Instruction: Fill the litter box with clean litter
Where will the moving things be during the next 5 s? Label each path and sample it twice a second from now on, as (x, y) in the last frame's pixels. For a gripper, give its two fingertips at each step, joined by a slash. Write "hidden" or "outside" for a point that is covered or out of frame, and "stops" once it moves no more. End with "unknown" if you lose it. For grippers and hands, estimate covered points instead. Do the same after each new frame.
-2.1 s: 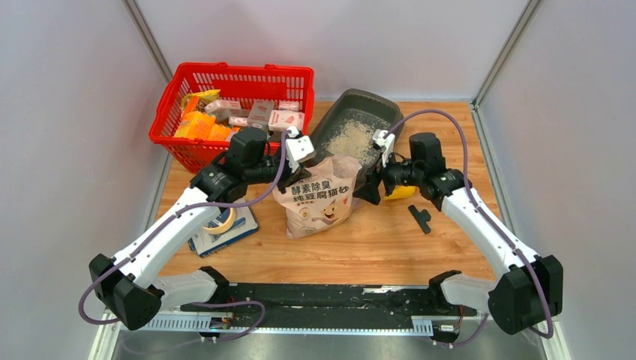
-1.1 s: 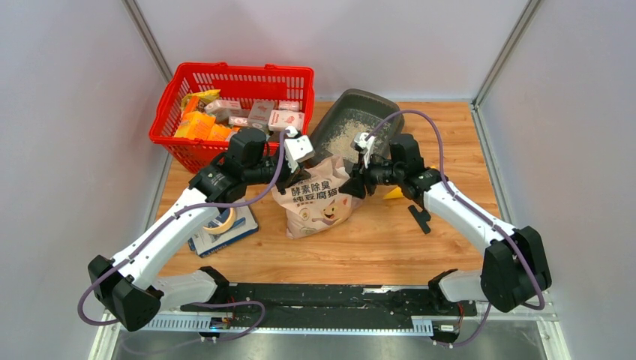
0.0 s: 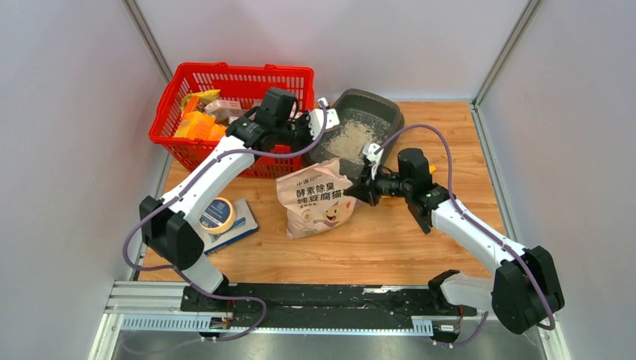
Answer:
robot's left gripper: (319, 144)/(319, 144) (315, 151)/(315, 151) (317, 174)/(317, 174) (337, 180)/(337, 180) (346, 184)/(346, 184) (350, 189)/(350, 189) (353, 185)/(353, 185) (356, 185)/(356, 185) (349, 178)/(350, 179) (339, 168)/(342, 172) (348, 170)/(351, 174)
robot's right gripper: (344, 192)/(344, 192) (349, 199)/(349, 199) (352, 205)/(352, 205) (350, 202)/(350, 202) (348, 201)/(349, 201) (353, 200)/(354, 196) (352, 196)/(352, 196) (352, 196)/(352, 195) (352, 194)/(353, 191) (345, 189)/(346, 185) (344, 190)/(345, 189)

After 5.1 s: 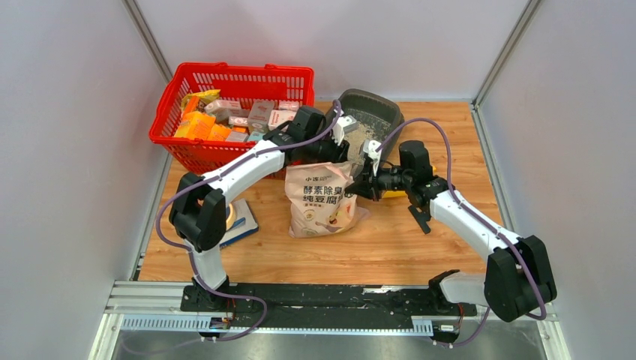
robot's left gripper: (350, 171)/(352, 175) (354, 177)/(355, 179) (354, 177)/(355, 179) (354, 179)/(355, 181) (354, 182)/(355, 183) (351, 179)/(352, 180) (347, 178)/(348, 179) (345, 179)/(346, 180) (344, 178)/(344, 179) (334, 167)/(334, 167) (317, 161)/(318, 162)
robot's right gripper: (344, 190)/(345, 189) (350, 190)/(351, 187) (353, 193)/(359, 178) (352, 190)/(357, 174) (349, 187)/(351, 170) (346, 185)/(347, 173) (346, 193)/(345, 180) (344, 195)/(343, 182) (338, 189)/(337, 178) (337, 193)/(337, 185) (337, 195)/(338, 187)

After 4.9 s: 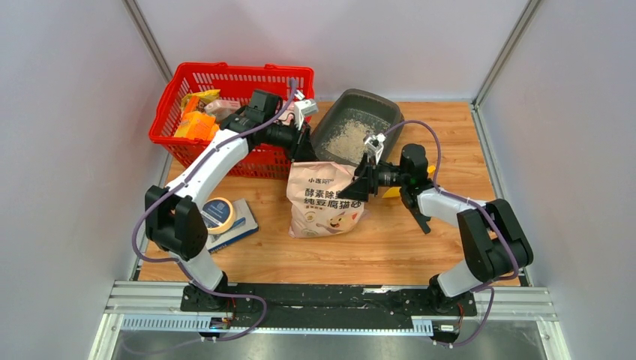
robot's left gripper: (320, 161)/(320, 162) (295, 162)/(299, 169) (295, 177)/(301, 188) (290, 184)/(295, 199) (311, 183)/(311, 183) (307, 181)/(307, 181) (302, 184)/(302, 184) (296, 195)/(301, 200) (314, 191)/(316, 192) (315, 196)/(315, 196) (312, 201)/(312, 201)
robot's right gripper: (337, 195)/(338, 186) (338, 195)/(340, 189) (340, 197)/(342, 192) (342, 197)/(344, 193) (346, 197)/(348, 193) (346, 194)/(347, 193) (345, 189)/(345, 189) (353, 198)/(353, 198) (355, 197)/(355, 197) (356, 201)/(356, 201) (356, 206)/(356, 206)

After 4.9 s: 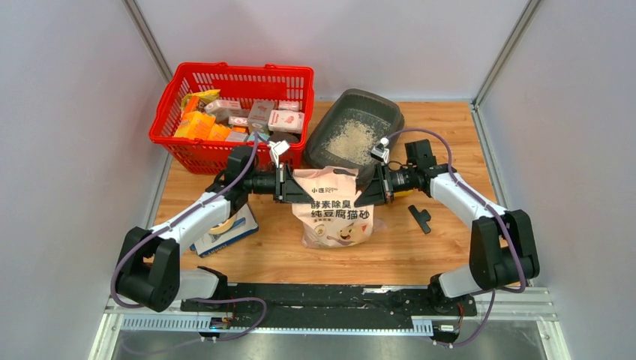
pink cat litter bag: (334, 208) (336, 213) (336, 213) (336, 213) (335, 214) (336, 218) (336, 221) (337, 222) (339, 225) stops
robot's left gripper: (312, 200)/(312, 200) (313, 204)/(313, 204) (314, 204)/(314, 204) (311, 205)/(311, 205) (309, 211)/(309, 211) (302, 219)/(304, 214) (276, 216)/(284, 225) (327, 194)/(324, 219) (345, 201)/(341, 224) (340, 213)/(338, 225) (340, 218)/(340, 222)
robot's right gripper: (355, 204)/(355, 204) (356, 207)/(357, 207) (348, 209)/(349, 209) (347, 207)/(347, 207) (346, 208)/(347, 209) (348, 215)/(348, 215) (348, 215)/(348, 215) (349, 215)/(349, 215) (351, 207)/(351, 207) (353, 209)/(353, 210) (381, 169)/(382, 182)

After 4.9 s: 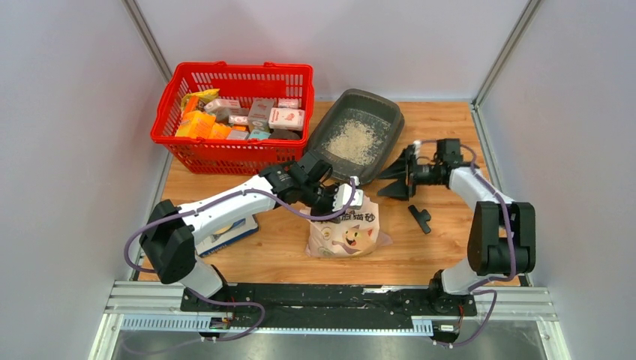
pink cat litter bag: (343, 227) (343, 227) (343, 227) (343, 227) (344, 227) (344, 228) (344, 229) (339, 228) (336, 228) (338, 228) (328, 227)
robot's left gripper: (340, 218)/(340, 222) (339, 215)/(339, 219) (339, 215)/(339, 219) (337, 213)/(338, 217) (337, 213)/(338, 217) (331, 215)/(331, 220) (320, 219)/(320, 219) (300, 214)/(300, 224) (336, 197)/(337, 213) (346, 211)/(346, 211) (330, 211)/(330, 211)
robot's right gripper: (376, 177)/(377, 192) (370, 219)/(373, 192) (357, 226)/(355, 199) (359, 227)/(357, 204) (361, 224)/(361, 203) (363, 221)/(364, 213) (363, 219)/(364, 219) (354, 214)/(354, 214) (351, 208)/(351, 208) (353, 209)/(353, 208) (382, 201)/(383, 195)

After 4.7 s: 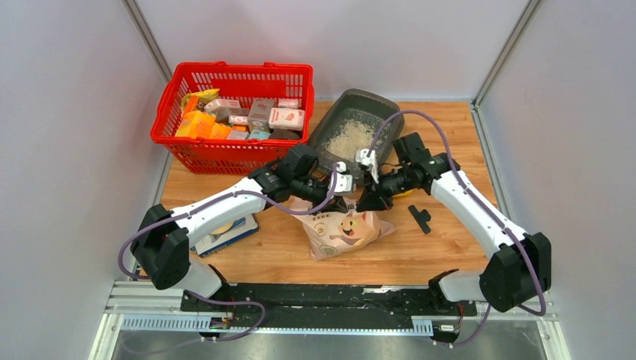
pink cat litter bag: (340, 228) (320, 227) (320, 227) (319, 227) (321, 226) (324, 224) stops
robot's left gripper: (345, 210)/(345, 210) (330, 212)/(330, 212) (330, 212)/(330, 212) (327, 208)/(327, 208) (330, 199)/(330, 206) (346, 210)/(346, 211) stops
robot's right gripper: (359, 208)/(359, 207) (376, 207)/(379, 192) (345, 205)/(345, 187) (339, 202)/(339, 200) (347, 204)/(347, 204) (351, 205)/(352, 205) (360, 216)/(362, 199) (352, 209)/(353, 200) (376, 200)/(380, 188) (421, 219)/(430, 215) (425, 223)/(432, 222)

